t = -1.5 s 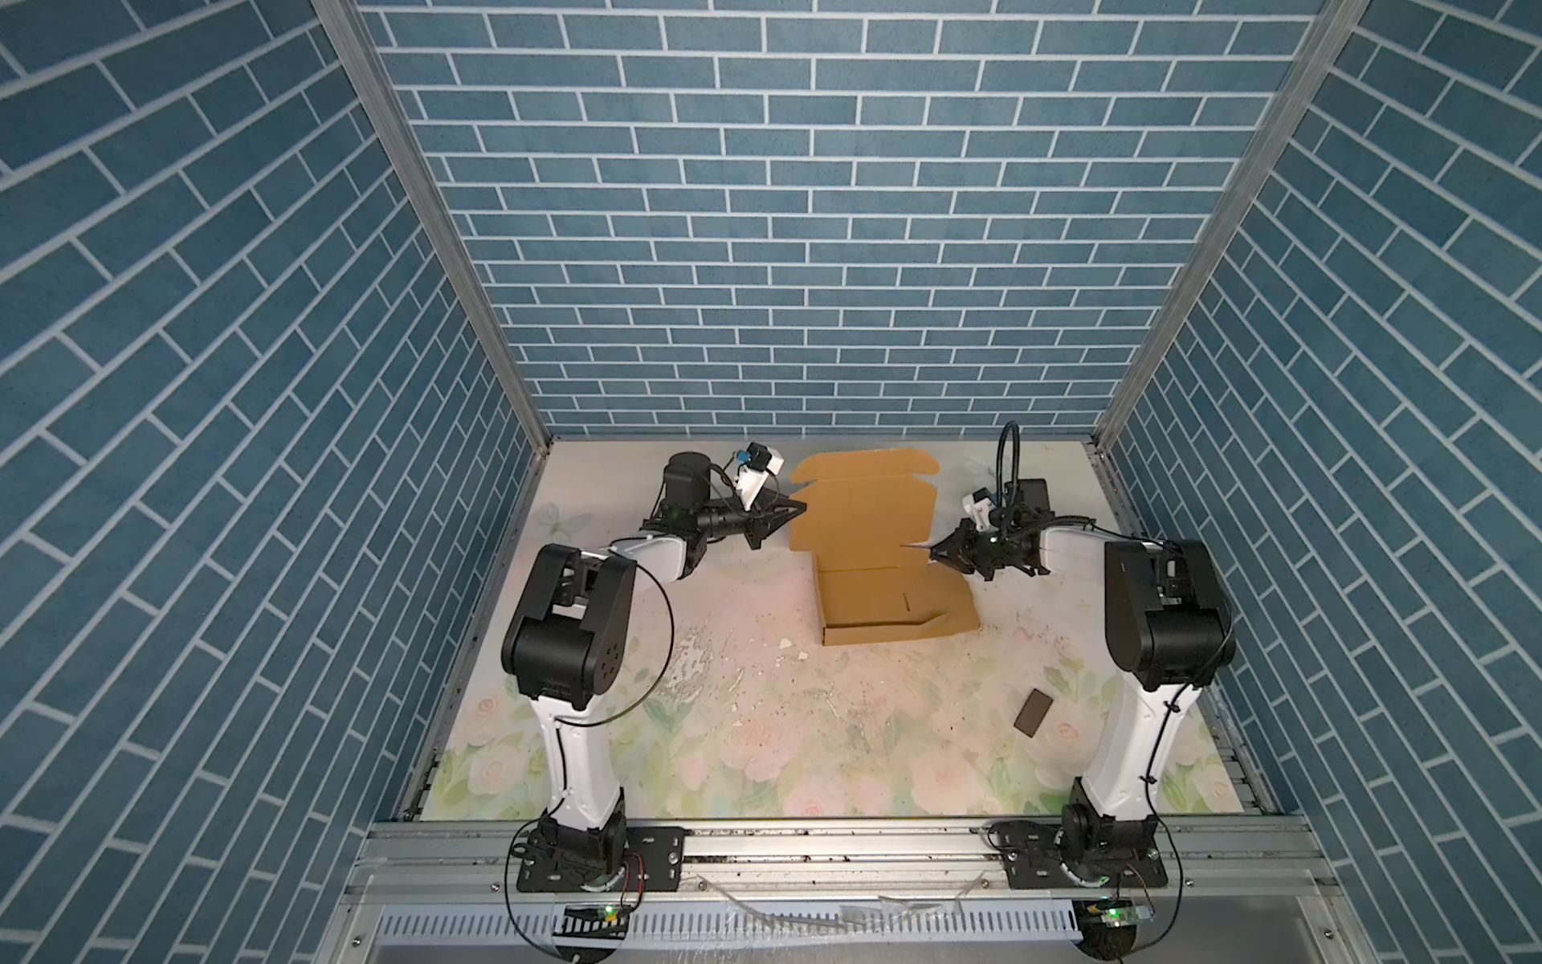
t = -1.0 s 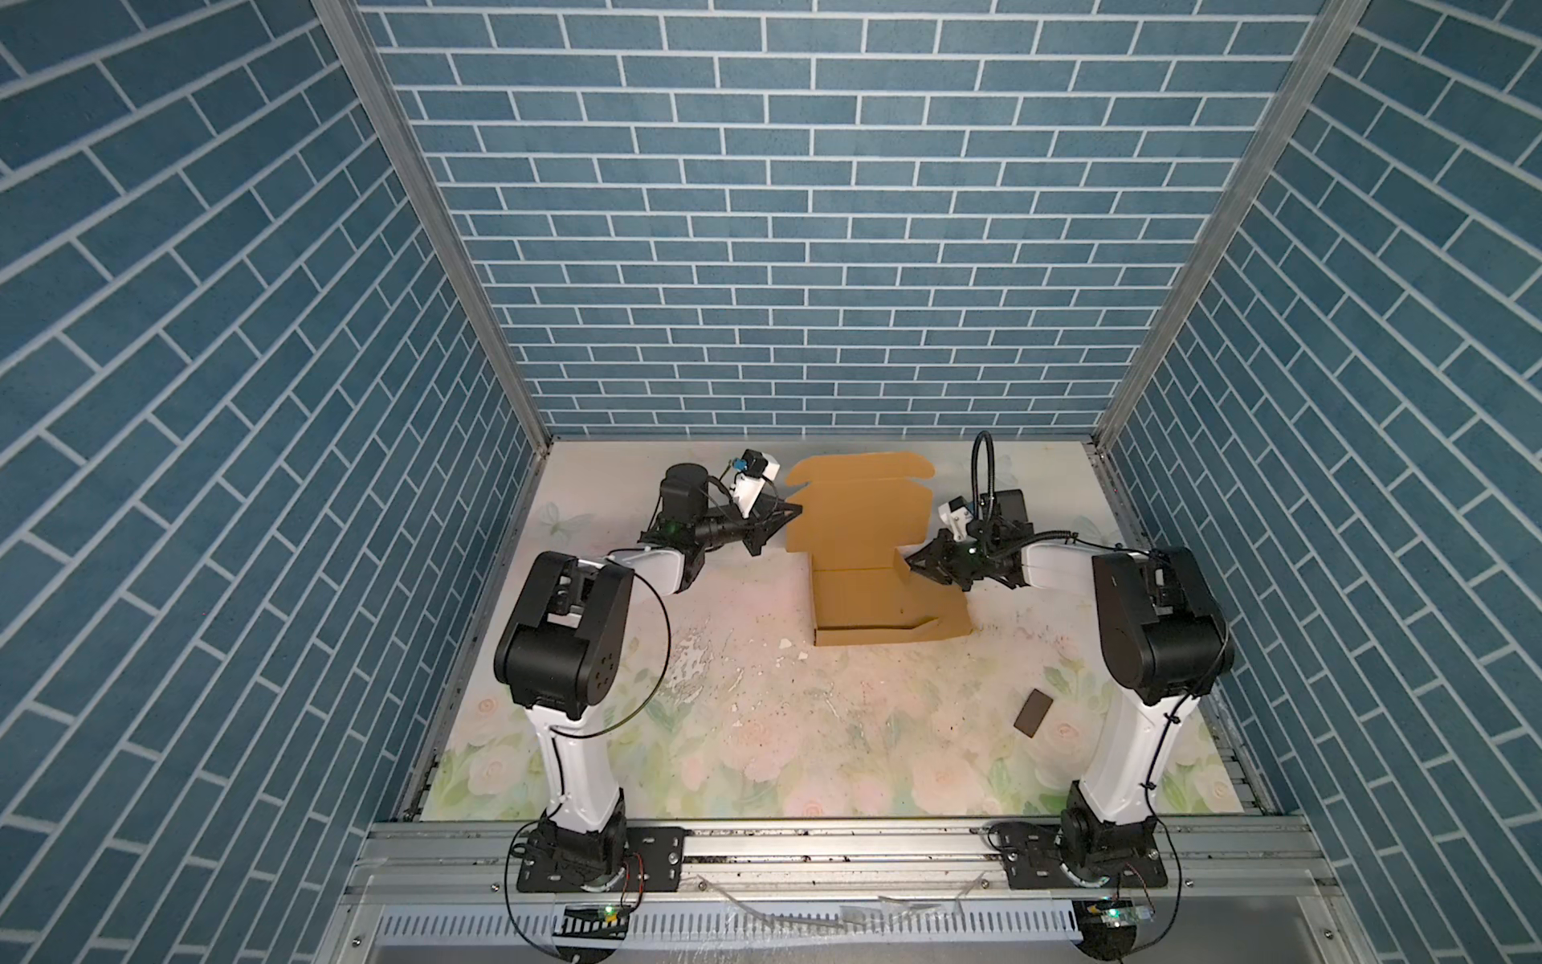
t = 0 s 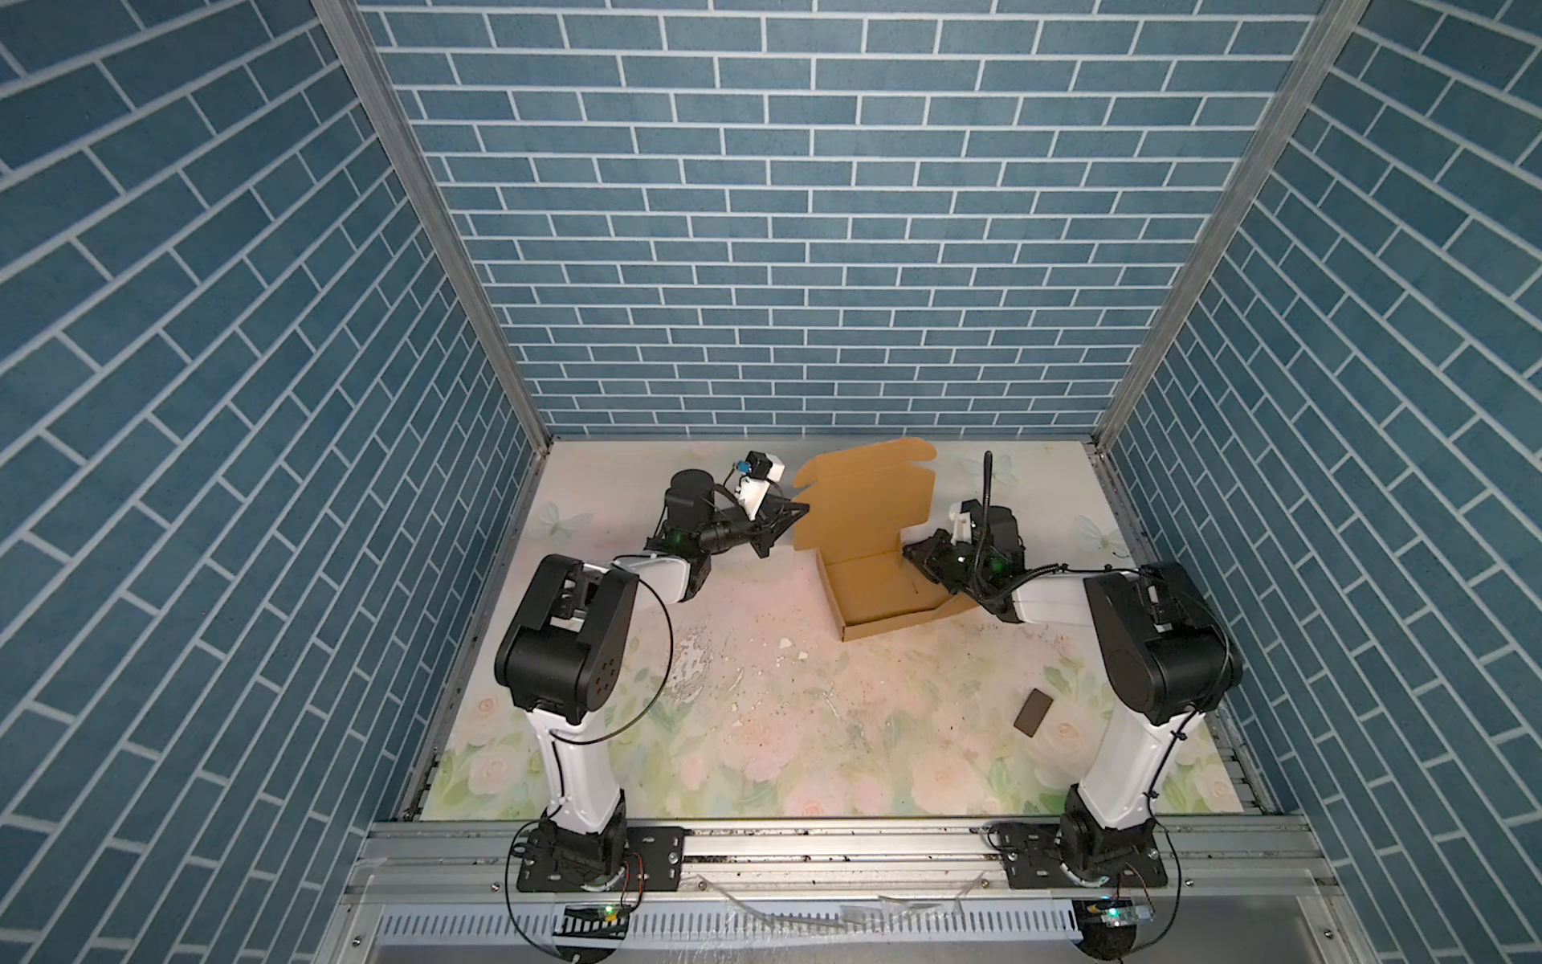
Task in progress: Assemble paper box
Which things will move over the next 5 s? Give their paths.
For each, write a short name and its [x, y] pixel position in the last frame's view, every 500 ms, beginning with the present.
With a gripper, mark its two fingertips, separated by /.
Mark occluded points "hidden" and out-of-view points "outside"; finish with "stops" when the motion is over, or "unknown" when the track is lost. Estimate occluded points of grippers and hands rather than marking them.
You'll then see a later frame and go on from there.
robot's left gripper: [807, 507]/[808, 508] [810, 508]/[810, 509] [816, 509]/[816, 509] [816, 508]/[816, 509] [815, 511]/[815, 512] [815, 511]/[815, 512] [815, 511]/[816, 512] [815, 510]/[816, 511] [814, 509]/[815, 510] [812, 507]/[820, 519] [772, 510]/[793, 520]
robot's right gripper: [903, 550]/[904, 550] [893, 550]/[894, 550] [887, 539]/[887, 539] [919, 539]/[919, 539] [956, 577]/[957, 578] [974, 626]/[974, 626] [973, 622]/[973, 623] [930, 599]/[930, 599] [914, 610]/[914, 610] [976, 589]/[977, 589] [970, 627]/[970, 627]

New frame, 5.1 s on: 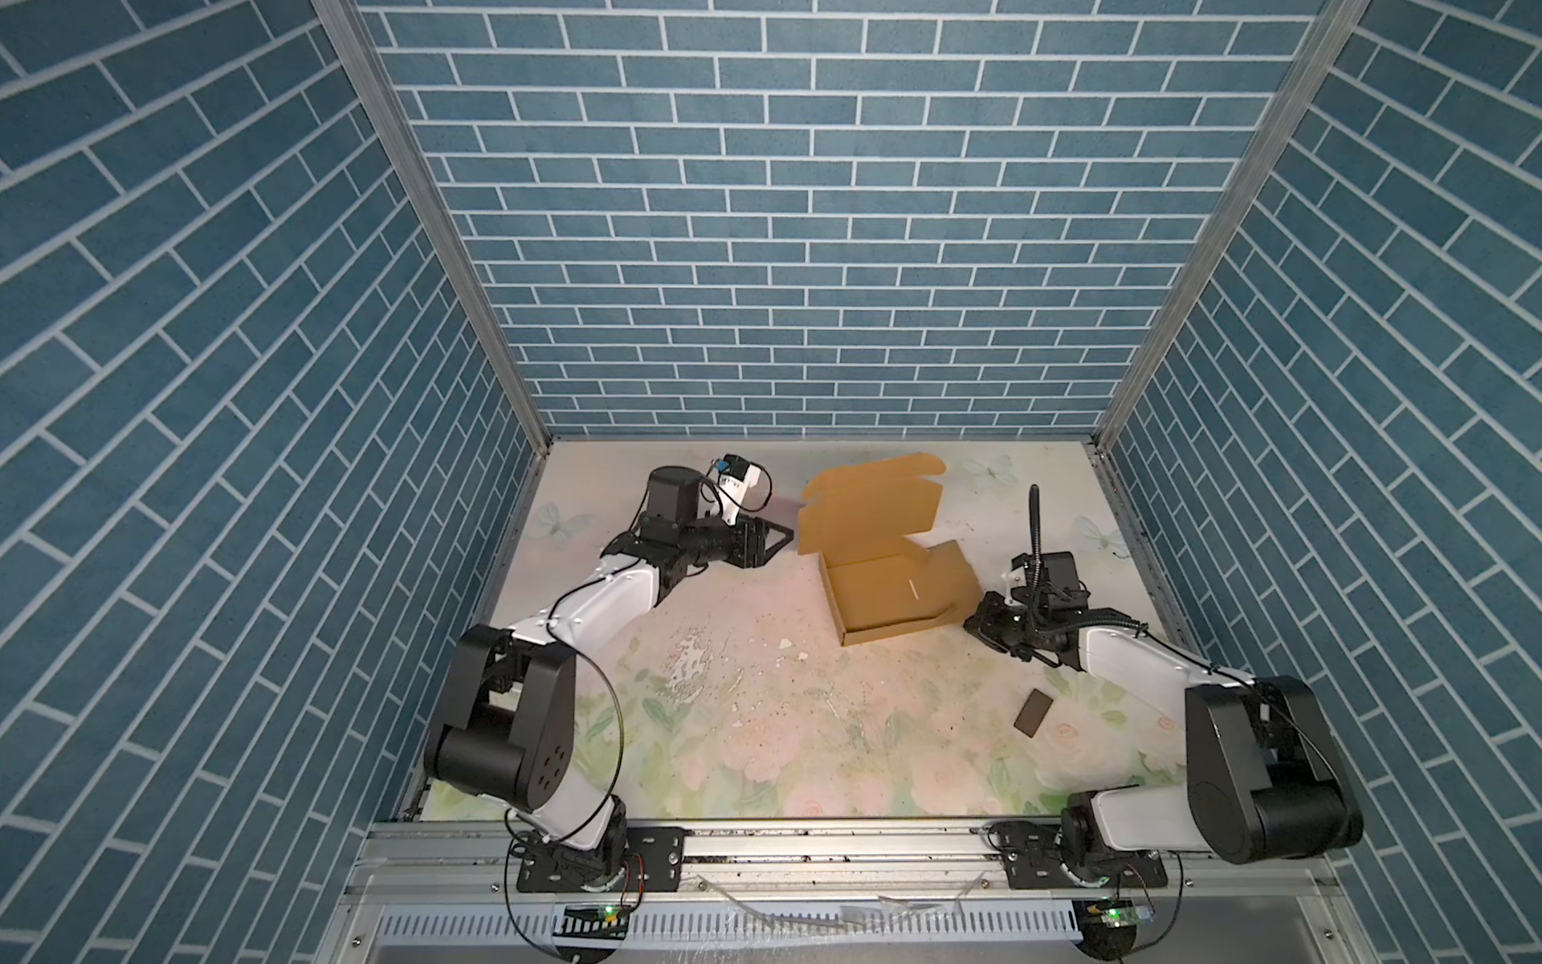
robot's left gripper: [771, 529]/[793, 535] [799, 591]/[823, 589] [812, 586]/[832, 584] stops
robot's right gripper: [966, 624]/[967, 625] [940, 590]/[941, 590] [921, 593]/[921, 593] [915, 602]/[916, 602] [910, 599]/[910, 600] [902, 605]/[903, 605] [931, 588]/[931, 589] [957, 584]/[957, 584] [940, 568]/[940, 568] [921, 566]/[921, 566] [918, 568]/[918, 569]

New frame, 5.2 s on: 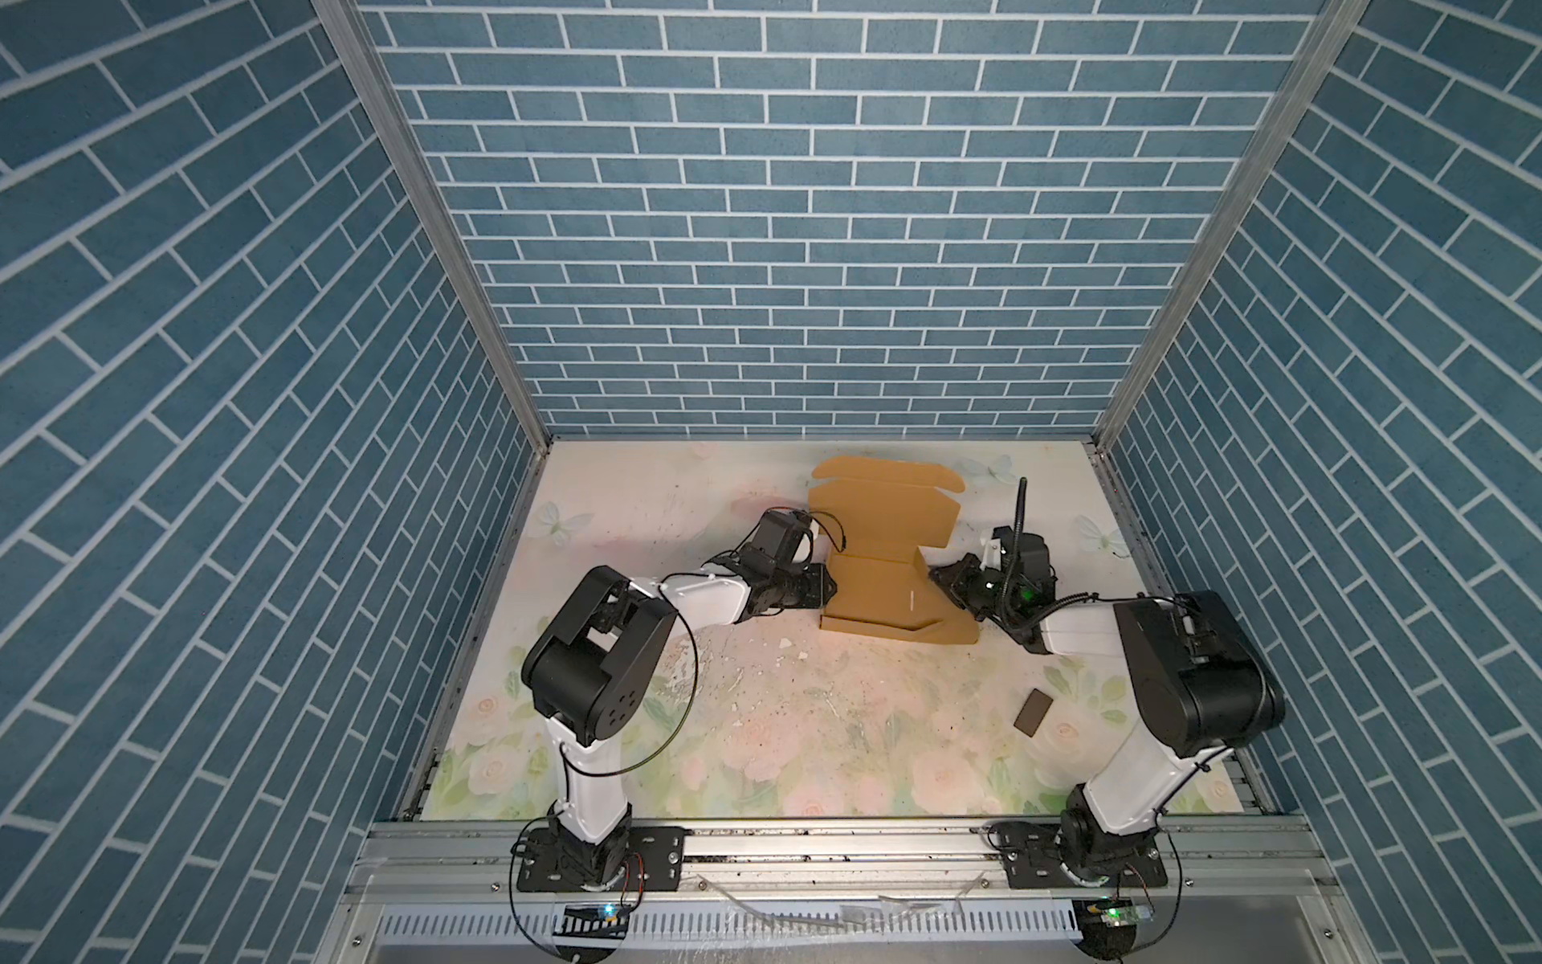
robot's right gripper: [932, 573]/[932, 573] [957, 622]/[958, 623] [937, 634]/[937, 634] [903, 608]/[904, 608] [897, 617]/[898, 617] [905, 621]/[906, 621] [968, 629]/[970, 630] [962, 639]/[970, 645] [955, 621]/[955, 622] [940, 610]/[940, 610] [929, 597]/[930, 598]

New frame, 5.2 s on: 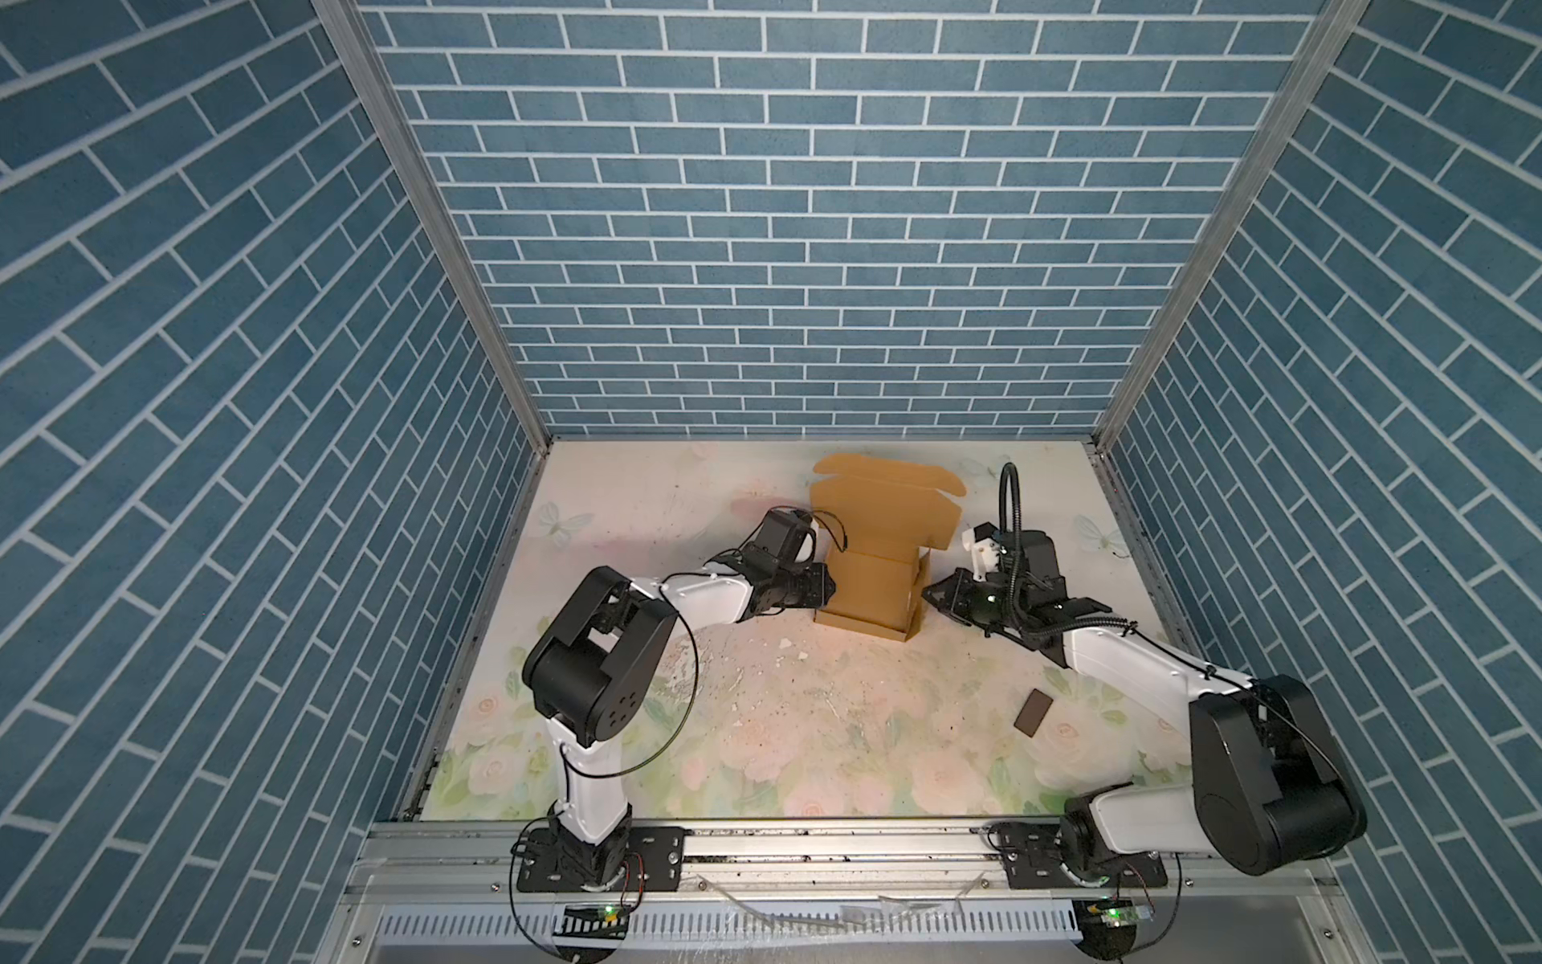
robot's right gripper: [923, 593]/[923, 593] [908, 588]/[909, 588] [900, 590]/[911, 596] [917, 600]/[917, 600] [931, 609]/[941, 613] [923, 607]/[947, 614] [914, 601]/[928, 606] [906, 602]/[920, 607] [911, 600]/[928, 604] [911, 587]/[928, 590] [922, 587]/[924, 587]

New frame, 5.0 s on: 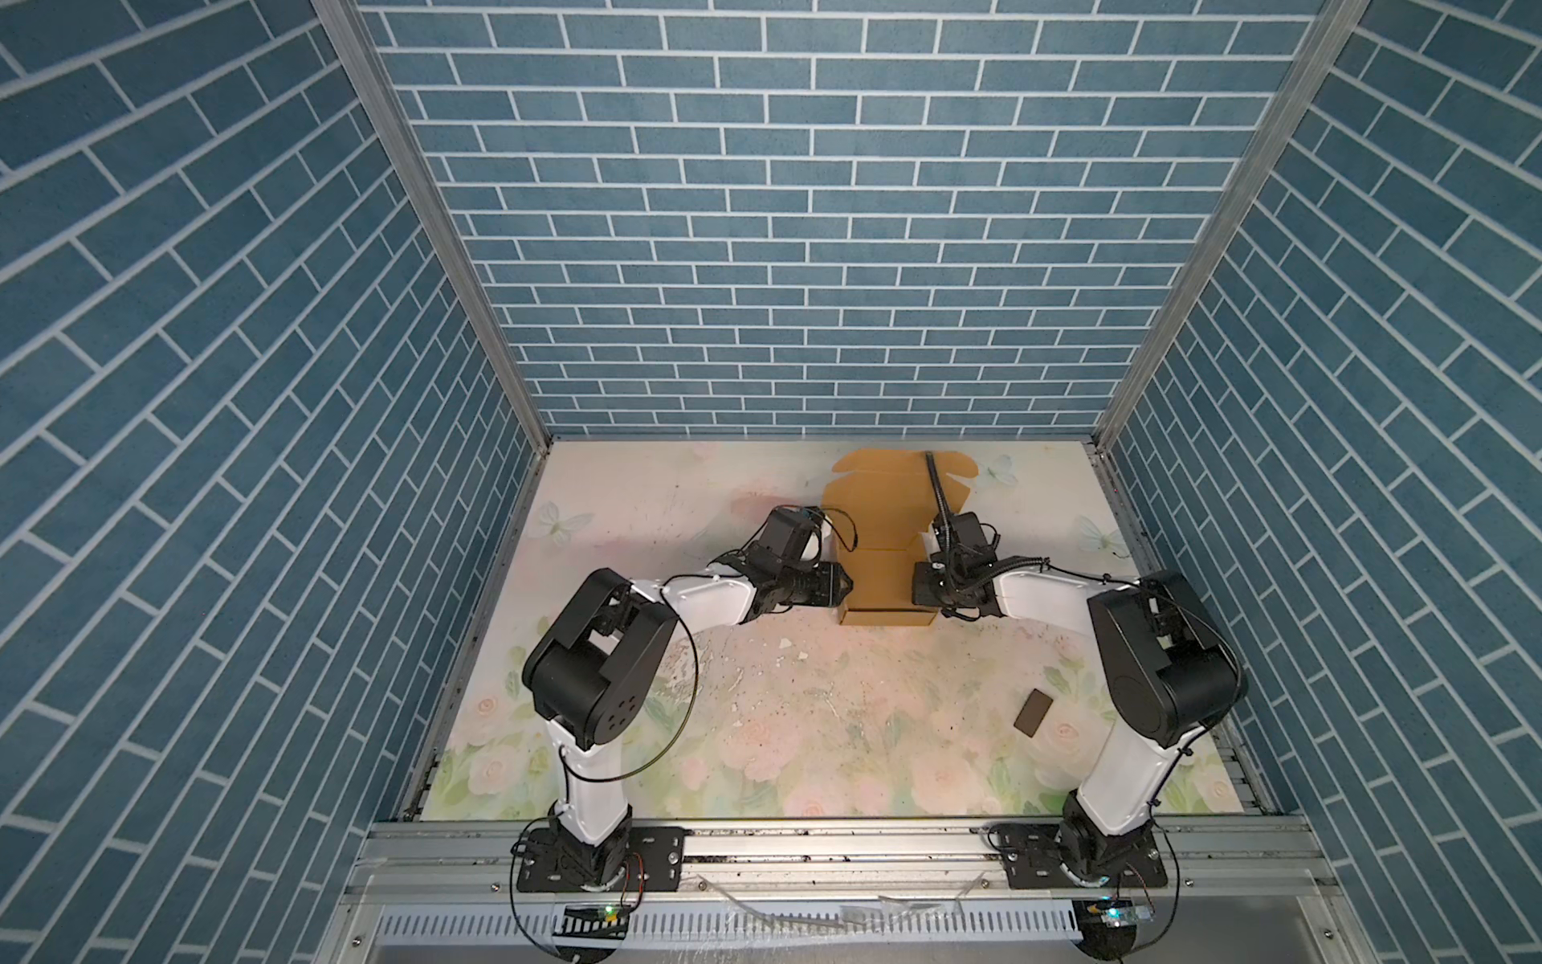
robot's left gripper: [830, 585]/[852, 586] [792, 551]/[817, 553] [730, 528]/[755, 527] [723, 526]/[749, 524] [709, 521]/[736, 519] [704, 519]/[732, 516] [697, 518]/[727, 514] stops
robot's right gripper: [922, 587]/[924, 587] [926, 586]/[929, 586] [921, 585]/[936, 585] [923, 571]/[924, 571] [920, 577]/[936, 575] [910, 552]/[931, 549] [912, 542]/[922, 541] [910, 542]/[920, 540] [912, 543]/[917, 542] [926, 582]/[946, 581] [926, 583]/[935, 583]

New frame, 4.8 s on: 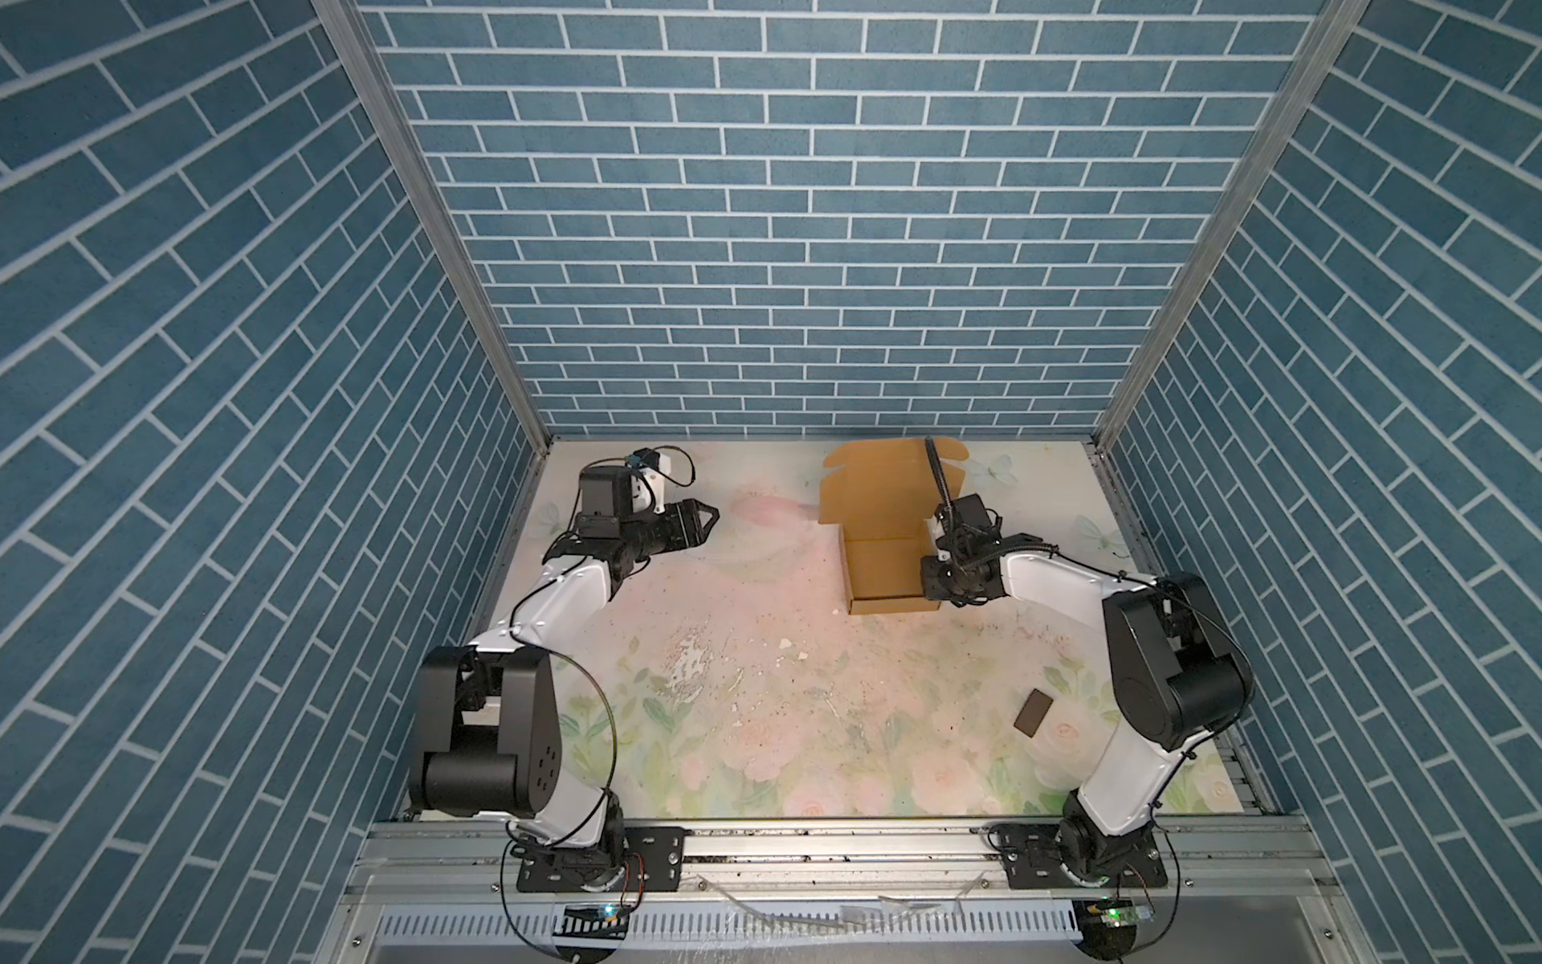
small dark brown block: [1034, 711] [1034, 711] [1034, 711] [1034, 711] [1034, 711] [1034, 711] [1034, 711] [1032, 710] [1030, 707] [1026, 682] [985, 617]
robot's left gripper: [688, 519]/[717, 513] [687, 520]/[715, 514] [696, 517]/[726, 514] [713, 492]/[742, 499] [738, 451]/[764, 467] [782, 465]/[806, 484] [775, 502]/[800, 518] [783, 514]/[809, 530] stops
robot's right gripper: [924, 584]/[942, 584] [931, 587]/[932, 587] [925, 587]/[935, 587] [949, 567]/[974, 567] [993, 535]/[1035, 532] [1007, 507]/[1048, 510] [1017, 583]/[1066, 599] [1029, 662]/[1067, 685] [1021, 695]/[1047, 715] [1024, 677]/[1040, 688] [996, 602]/[1012, 611]

